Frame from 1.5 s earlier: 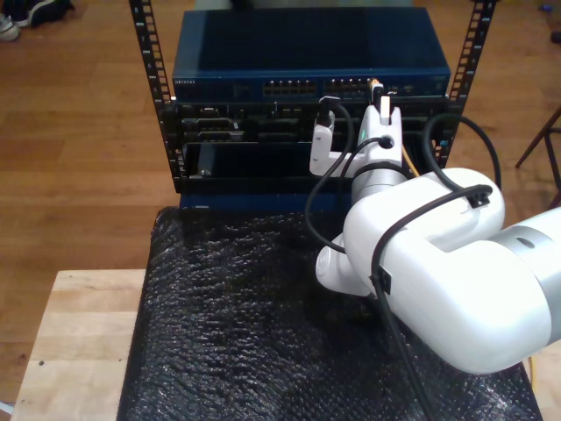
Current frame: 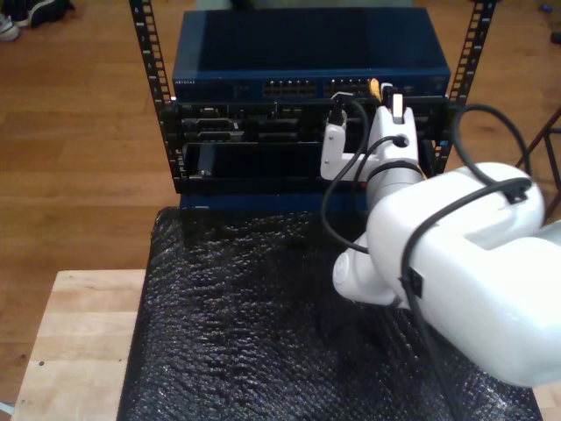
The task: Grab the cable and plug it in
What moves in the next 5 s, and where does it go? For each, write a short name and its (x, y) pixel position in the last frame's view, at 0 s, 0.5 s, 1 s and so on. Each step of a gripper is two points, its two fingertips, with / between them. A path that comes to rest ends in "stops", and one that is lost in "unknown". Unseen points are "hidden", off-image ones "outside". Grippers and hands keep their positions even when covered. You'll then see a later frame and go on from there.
robot's right gripper: (380, 110)/(382, 97) (387, 128)/(391, 103) (431, 145)/(437, 98) (556, 176)/(555, 118) outside outside outside outside outside outside outside

